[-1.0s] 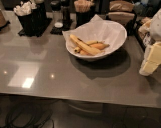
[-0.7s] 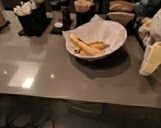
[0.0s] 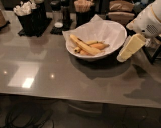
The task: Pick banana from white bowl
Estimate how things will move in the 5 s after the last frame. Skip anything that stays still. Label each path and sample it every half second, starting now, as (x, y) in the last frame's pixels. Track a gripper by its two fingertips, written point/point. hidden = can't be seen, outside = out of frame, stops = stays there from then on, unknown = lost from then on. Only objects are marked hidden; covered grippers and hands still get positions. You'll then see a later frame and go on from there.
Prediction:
robot gripper with yellow fingers: (121, 60)/(118, 57) (119, 60)/(116, 57) (113, 59)/(111, 56) (103, 54)/(102, 51) (92, 51)/(91, 47) (83, 49)/(82, 46) (76, 51)/(77, 47) (77, 50)/(79, 45) (78, 48)/(82, 41) (77, 50)/(82, 41) (80, 49)/(84, 41)

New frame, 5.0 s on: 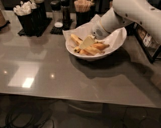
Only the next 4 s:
yellow banana with brown spots: (86, 46) (86, 47) (86, 47) (85, 46) (86, 46) (86, 44) (90, 35) (91, 32) (96, 34)
robot gripper with yellow fingers: (80, 49)/(84, 41) (83, 48)/(87, 41) (83, 50)/(87, 42) (83, 51)/(87, 44) (83, 51)/(87, 45) (84, 49)/(88, 43) (88, 41)/(91, 35) (91, 37)/(94, 31) (97, 40)/(100, 33)

